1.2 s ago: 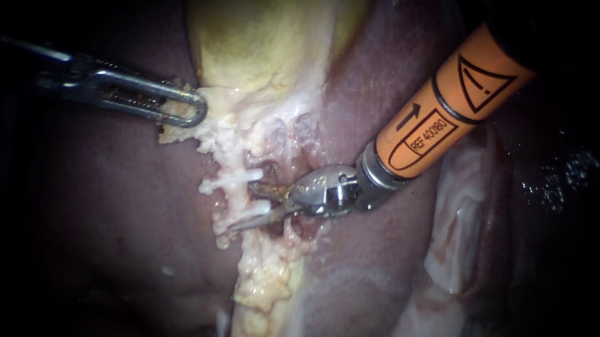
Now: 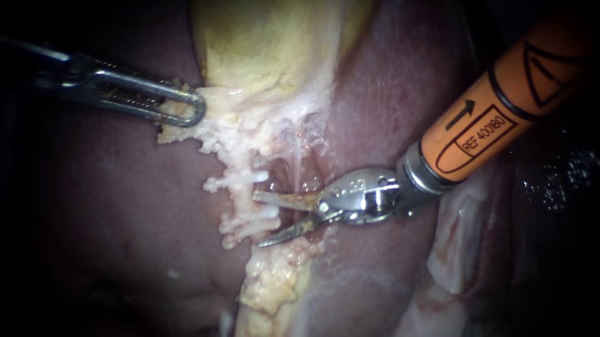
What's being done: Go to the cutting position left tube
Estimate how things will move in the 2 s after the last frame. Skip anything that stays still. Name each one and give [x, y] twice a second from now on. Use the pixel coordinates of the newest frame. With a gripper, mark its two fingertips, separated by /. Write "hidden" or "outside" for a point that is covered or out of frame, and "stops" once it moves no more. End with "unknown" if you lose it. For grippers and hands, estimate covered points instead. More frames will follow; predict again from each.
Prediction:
pale tissue tube with white clips: [242, 198] [244, 198] [240, 198] [236, 198] [230, 205]
right gripper: [253, 196]/[256, 245] [235, 192]/[238, 238] [217, 189]/[217, 235] [196, 183]/[197, 228] [182, 196]/[185, 242]

